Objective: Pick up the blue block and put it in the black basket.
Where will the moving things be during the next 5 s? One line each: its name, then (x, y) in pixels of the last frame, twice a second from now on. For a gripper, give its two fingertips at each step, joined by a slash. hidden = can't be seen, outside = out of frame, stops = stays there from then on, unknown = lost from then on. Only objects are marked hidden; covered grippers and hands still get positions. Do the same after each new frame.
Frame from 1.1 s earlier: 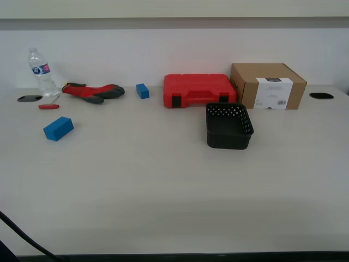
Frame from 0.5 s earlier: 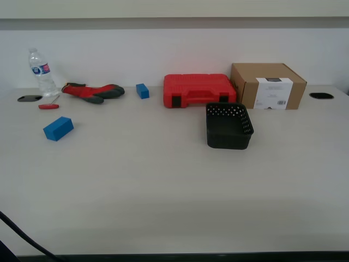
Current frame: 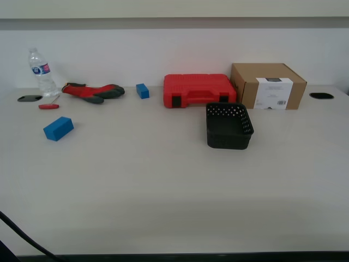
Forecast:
blue block: (58, 129) (58, 129) (58, 129) (59, 129) (62, 130) (100, 95) (146, 82) (181, 99) (216, 116) (230, 123) (230, 123)
robot's left gripper: outside (57, 57)/(57, 57) (52, 119)/(52, 119) (52, 125)/(59, 127) (55, 144)/(66, 148) (72, 107)/(81, 111) (192, 84)/(199, 90) (221, 104)/(227, 110) (214, 101)/(228, 114) (221, 85)/(221, 85) (222, 84)/(222, 84)

